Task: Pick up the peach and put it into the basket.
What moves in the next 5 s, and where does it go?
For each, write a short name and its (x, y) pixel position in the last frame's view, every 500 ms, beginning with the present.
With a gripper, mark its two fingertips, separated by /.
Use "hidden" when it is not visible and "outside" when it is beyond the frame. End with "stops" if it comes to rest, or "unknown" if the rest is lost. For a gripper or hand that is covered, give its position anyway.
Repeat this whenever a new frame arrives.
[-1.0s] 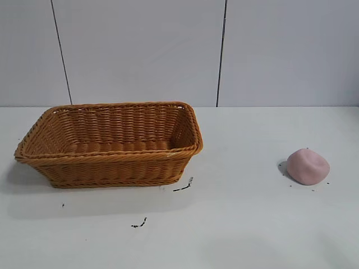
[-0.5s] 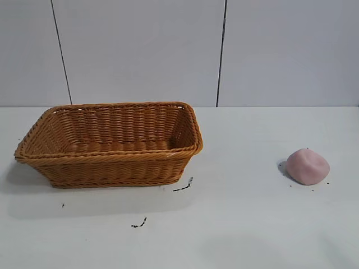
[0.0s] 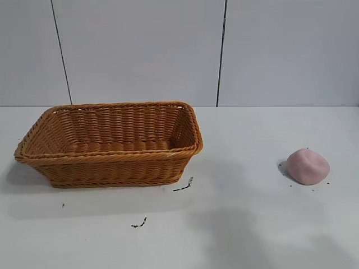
pink peach: (308, 166) (308, 166) (308, 166) (308, 166) (309, 165) (314, 122) (282, 58) (171, 67) (126, 125) (112, 144) (108, 149)
black robot gripper: outside (309, 129)/(358, 127) (285, 139)/(335, 138) (274, 164)/(324, 163) (293, 172)/(320, 160) (303, 127)/(328, 113) (269, 63)/(297, 47) (161, 72)/(185, 54) (117, 132)/(138, 116) (98, 125)/(139, 110) (133, 105)/(179, 94)

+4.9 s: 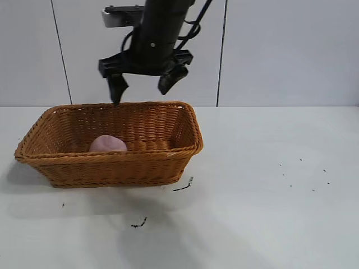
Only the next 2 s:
black robot gripper: (116, 106)/(163, 94) (221, 99)/(268, 95) (295, 89)/(328, 88) (345, 76)/(354, 75) outside

